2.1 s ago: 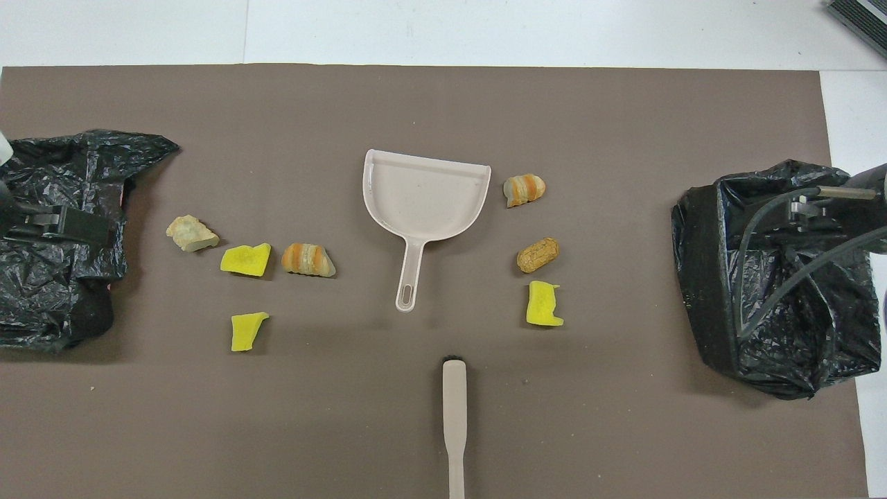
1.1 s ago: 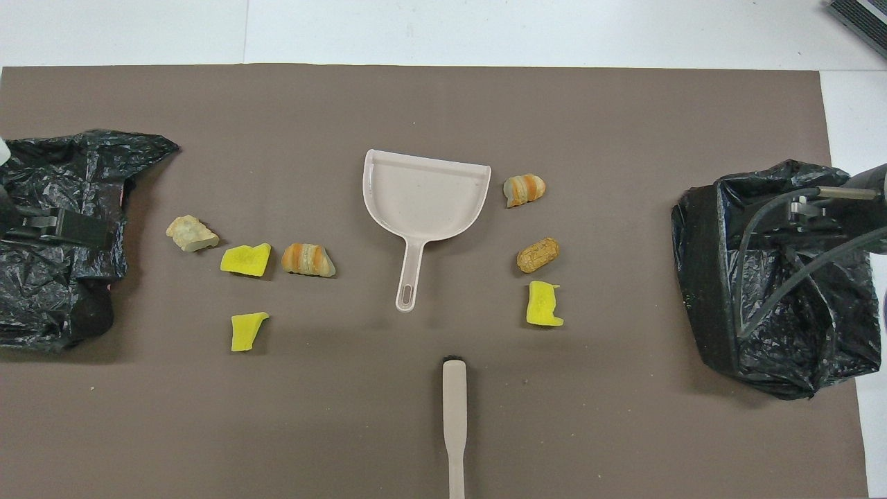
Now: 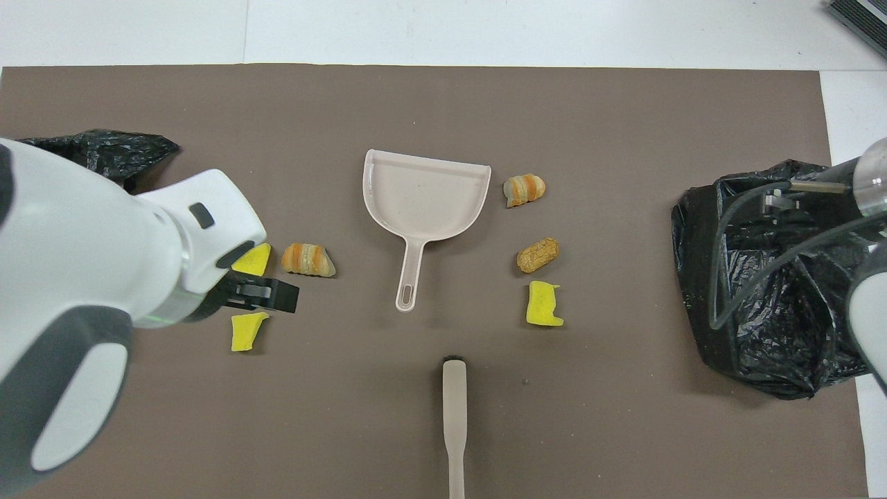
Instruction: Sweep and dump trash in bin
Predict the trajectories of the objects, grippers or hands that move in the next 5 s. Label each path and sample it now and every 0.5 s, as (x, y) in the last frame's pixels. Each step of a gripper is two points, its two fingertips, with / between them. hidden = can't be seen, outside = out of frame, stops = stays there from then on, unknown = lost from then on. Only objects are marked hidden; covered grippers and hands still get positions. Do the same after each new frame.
beige dustpan: (424, 219) (424, 219) (424, 219) (424, 219) (424, 219) (424, 219) (424, 219) (423, 219) (416, 216) (413, 188) (423, 205)
beige hand brush: (455, 437) (455, 437) (455, 437) (455, 437) (455, 437) (455, 437) (452, 438) (419, 438) (388, 438) (360, 432) (290, 385)
robot's left gripper: (275, 295)/(200, 285) (369, 376)/(301, 361) (434, 421)/(374, 408) (474, 467)/(420, 452) (485, 481)/(434, 468) (478, 482)/(437, 471) (452, 476)/(437, 473) (420, 478)/(404, 476) (387, 482)/(372, 479) (361, 476)/(346, 473) (290, 415)/(274, 411)
robot's right gripper: (800, 234)/(723, 225) (667, 201)/(601, 190) (545, 178)/(485, 167) (473, 207)/(417, 197) (437, 238)/(381, 228) (445, 274)/(392, 268) (437, 291)/(390, 285) (420, 292)/(400, 290) (419, 289)/(401, 288) (464, 262)/(446, 269) (506, 256)/(495, 271)

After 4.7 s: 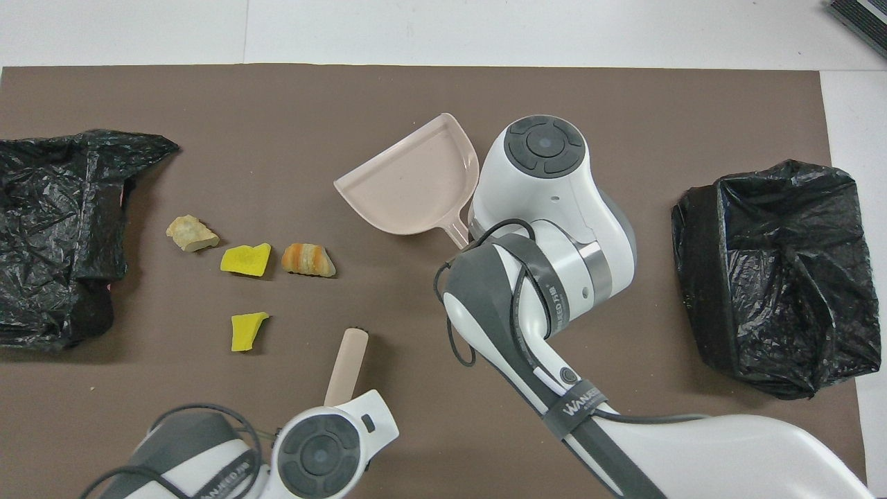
beige dustpan: (421, 190) (424, 216) (428, 227) (434, 247) (439, 272) stops
beige hand brush: (335, 413) (256, 364) (229, 341) (190, 315) (160, 290) (231, 288) (303, 308) (350, 323) (314, 347) (282, 362) (251, 405)
pale bread chunk: (191, 233) (191, 233) (191, 233) (191, 233) (202, 232) (260, 234) (335, 253) (382, 263) (393, 267) stops
yellow sponge piece: (245, 259) (245, 259) (245, 259) (245, 259) (245, 259) (267, 263) (342, 283) (394, 293) (412, 295) stops
orange-striped bread piece: (308, 259) (308, 259) (308, 259) (308, 259) (308, 259) (313, 259) (385, 262) (421, 260) (428, 258) stops
robot's left gripper: (334, 451)/(319, 447) (257, 390)/(240, 387) (187, 335)/(170, 334) (147, 321)/(131, 322) (162, 310)/(146, 311) (239, 312)/(225, 313) (341, 341)/(327, 341) (378, 351)/(363, 353) (325, 361)/(311, 369) (284, 406)/(270, 416) (290, 408)/(276, 418)
robot's right gripper: (488, 259)/(473, 270) (515, 255)/(507, 271) (520, 251)/(519, 270) (515, 256)/(515, 274) stops

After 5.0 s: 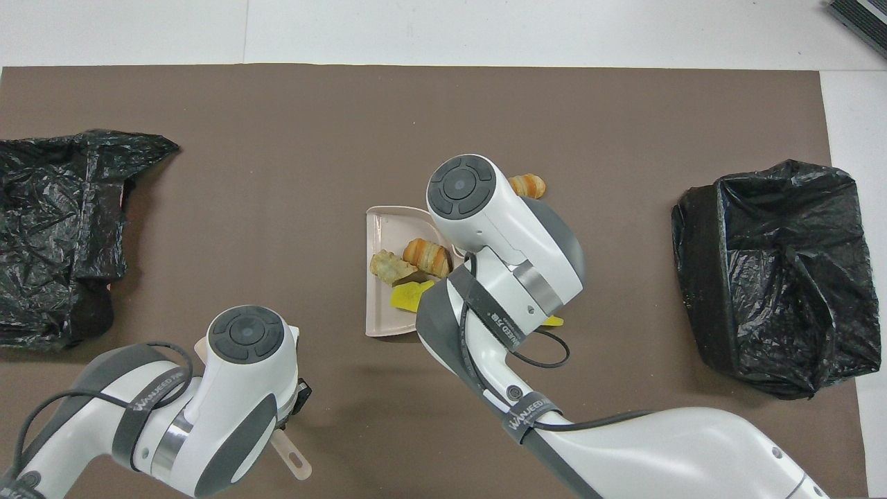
beige dustpan: (435, 272) (434, 271) (434, 270) (434, 270) (435, 268) (442, 257) (442, 249) (441, 249) (441, 260) (445, 258) (455, 234)
beige hand brush: (249, 408) (302, 352) (363, 338) (366, 332) (342, 323) (318, 309) (289, 288) (277, 278) (307, 269) (315, 284) (304, 298)
pale bread chunk: (392, 268) (390, 266) (400, 265) (401, 253) (399, 240) (407, 228) (408, 220) (407, 220) (405, 232) (419, 239) (429, 213)
yellow sponge piece: (412, 295) (411, 294) (416, 294) (419, 293) (419, 290) (425, 281) (426, 276) (425, 276) (424, 285) (433, 283) (446, 261)
yellow sponge piece: hidden (333, 245) (367, 244) (383, 236) (376, 229) (361, 229) (357, 217) (358, 211) (358, 217) (398, 227) (409, 202)
orange-striped bread piece: (428, 258) (426, 257) (429, 256) (430, 250) (431, 245) (438, 235) (440, 229) (439, 229) (438, 239) (444, 240) (456, 216)
robot's left gripper: (291, 407)/(278, 416) (318, 366)/(304, 372) (374, 360)/(359, 361) (377, 359)/(362, 357) (341, 347)/(327, 346) (325, 341)/(311, 340) (294, 311)/(279, 310) (289, 294)/(275, 293) (340, 308)/(326, 303) (314, 310)/(301, 305) (309, 318)/(294, 318)
robot's right gripper: (509, 255)/(509, 273) (508, 255)/(508, 273) (507, 254)/(507, 272) (507, 255)/(507, 272) (510, 251)/(510, 269) (523, 242)/(522, 260) (518, 240)/(517, 258) (516, 244)/(516, 262) (515, 249)/(515, 266) (521, 238)/(523, 256) (531, 217)/(533, 234)

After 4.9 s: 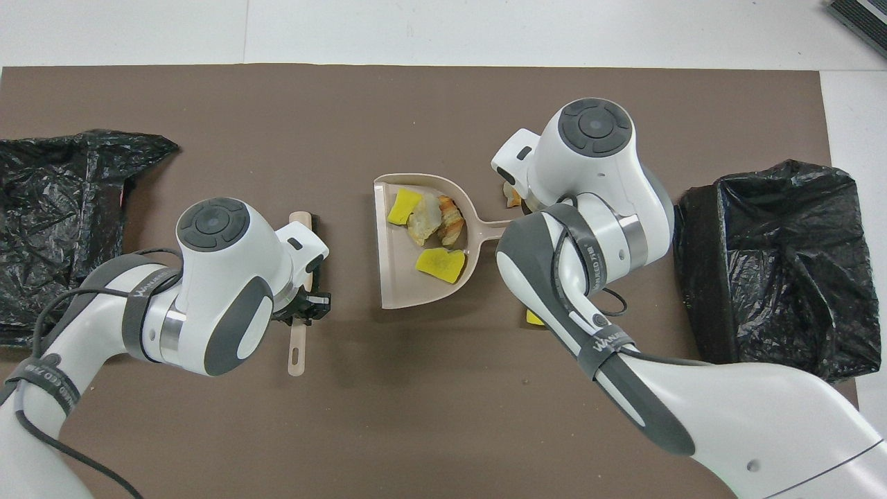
beige dustpan: (450, 238) (498, 197) (611, 217) (738, 267) (818, 290) (856, 297) (856, 293) (850, 296) (849, 303) (882, 314) (886, 305)
beige hand brush: (299, 292) (345, 341) (371, 379) (378, 391) stops
pale bread chunk: (424, 218) (474, 177) (584, 195) (706, 245) (795, 269) (836, 275) (825, 271) (787, 275) (758, 281) (760, 292) (767, 290)
yellow sponge piece: (441, 265) (489, 229) (598, 252) (720, 300) (811, 321) (858, 327) (859, 325) (821, 332) (783, 341) (785, 356) (791, 347)
yellow sponge piece: (403, 207) (453, 160) (559, 174) (678, 223) (765, 249) (809, 257) (803, 252) (775, 249) (753, 251) (754, 262) (761, 261)
orange-striped bread piece: (450, 220) (499, 183) (607, 203) (725, 251) (817, 272) (864, 277) (864, 272) (827, 279) (790, 289) (786, 301) (790, 301)
robot's left gripper: (306, 315)/(291, 316) (353, 359)/(338, 360) (389, 415)/(374, 417) (404, 396)/(369, 402) (371, 323)/(319, 333) (328, 286)/(275, 296) (227, 242)/(168, 249) (171, 228)/(107, 230) (159, 231)/(94, 231) (152, 231)/(86, 232) (152, 232)/(86, 232)
robot's right gripper: (530, 219)/(532, 237) (583, 189)/(584, 207) (697, 199)/(699, 219) (831, 248)/(837, 270) outside outside outside outside outside outside outside

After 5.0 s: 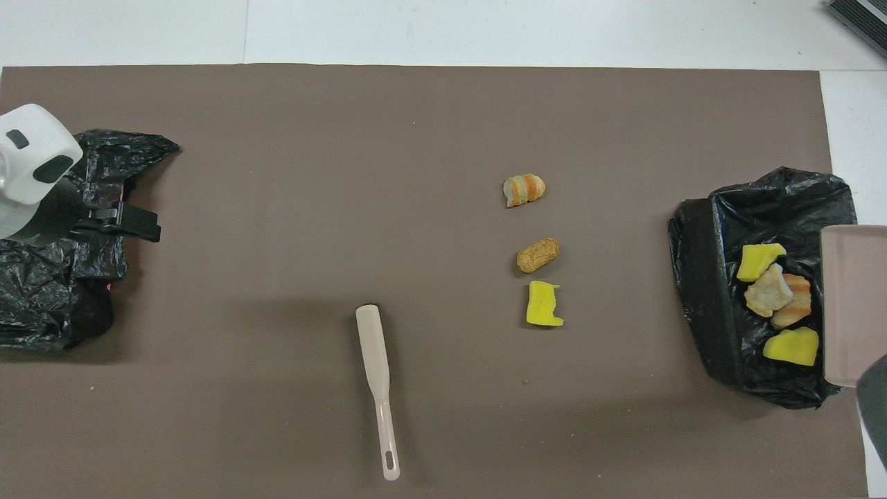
beige dustpan: (886, 305) (800, 258) (706, 202) (590, 130) (475, 112) (418, 156) (386, 187) (380, 193) stops
robot's left gripper: (152, 232)/(86, 232) (152, 232)/(86, 232) (149, 231)/(83, 232) (149, 231)/(83, 232) (149, 231)/(83, 232) (150, 231)/(84, 232) (153, 231)/(87, 232) (173, 232)/(109, 230) (234, 213)/(175, 212) (297, 198)/(243, 199) (323, 187)/(270, 193)
robot's right gripper: outside outside (801, 248)/(786, 269) (649, 191)/(629, 203) (513, 194)/(493, 199) (418, 235)/(399, 235) (394, 248)/(376, 247) (385, 254)/(366, 254) (392, 249)/(352, 248) (405, 288)/(346, 291) (421, 344)/(360, 350)

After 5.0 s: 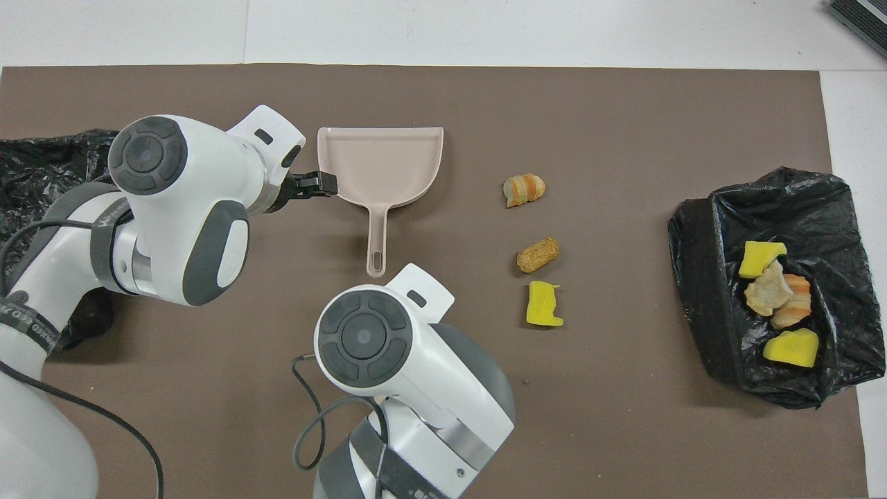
beige dustpan: (380, 193) (380, 193) (380, 193) (380, 193) (380, 193) (380, 193) (377, 188) (366, 174) (349, 174) (355, 209) (382, 253)
beige hand brush: hidden hidden (378, 391) (378, 391) (378, 391) (388, 390) (414, 390) (480, 377) (556, 328) (580, 337) (561, 332)
robot's left gripper: (325, 188)/(272, 194) (373, 214)/(321, 214) (392, 237)/(341, 234) (392, 246)/(342, 243) (392, 248)/(344, 246) (390, 254)/(356, 253) (380, 248)/(361, 248) (356, 230)/(339, 227) (299, 234)/(284, 225) (269, 252)/(261, 236) (297, 277)/(293, 260)
robot's right gripper: (419, 346)/(359, 352) (422, 388)/(364, 395) (420, 427)/(365, 437) (418, 443)/(368, 454) (405, 448)/(375, 455) (397, 449)/(382, 453) (423, 461)/(406, 462) (492, 438)/(476, 435) (549, 383)/(533, 380) (580, 400)/(564, 395) (562, 392)/(546, 389)

